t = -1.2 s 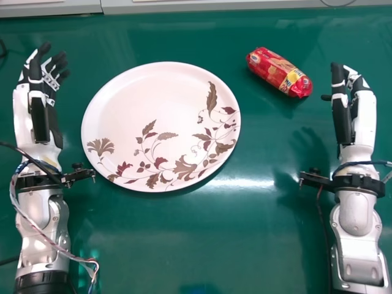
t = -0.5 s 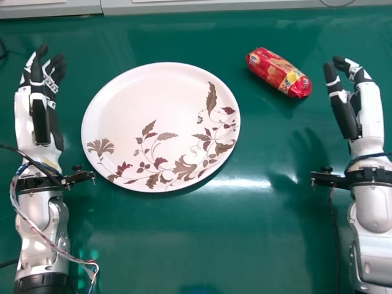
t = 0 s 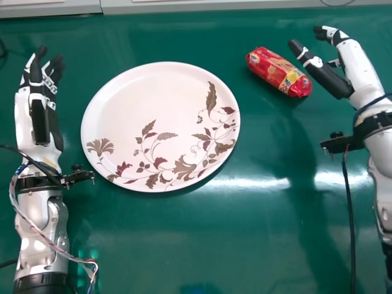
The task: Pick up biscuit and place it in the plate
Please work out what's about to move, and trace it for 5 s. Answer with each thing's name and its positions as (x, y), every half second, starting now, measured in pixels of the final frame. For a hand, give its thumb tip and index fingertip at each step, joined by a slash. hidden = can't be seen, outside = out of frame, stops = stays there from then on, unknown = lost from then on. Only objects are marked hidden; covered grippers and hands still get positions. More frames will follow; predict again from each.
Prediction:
red biscuit packet: (279, 72) (279, 72) (279, 72) (279, 72) (279, 71) (279, 67) (280, 62) (274, 55) (249, 44) (203, 55) (171, 102)
left robot hand: (36, 61)/(43, 47) (35, 61)/(42, 47) (34, 61)/(41, 47) (33, 60)/(38, 47) (30, 60)/(35, 45) stops
right robot hand: (291, 42)/(317, 34) (281, 55)/(306, 45) (271, 69)/(296, 56) (265, 77)/(291, 62) (266, 77)/(293, 63) (264, 76)/(290, 62) (266, 68)/(288, 55) (261, 61)/(282, 46) (236, 54)/(257, 34) (194, 69)/(211, 41) (164, 116)/(175, 85)

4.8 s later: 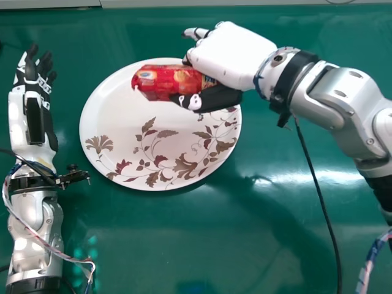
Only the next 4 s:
red biscuit packet: (178, 83) (160, 131) (162, 130) (167, 113) (167, 108) (170, 120) stops
right robot hand: (171, 97)/(184, 66) (153, 144)/(161, 115) (154, 143)/(163, 115) (158, 125)/(168, 99) (159, 122)/(166, 90) (170, 130)/(167, 76) (199, 106)/(208, 53) (236, 92)/(258, 48) (250, 97)/(274, 61)

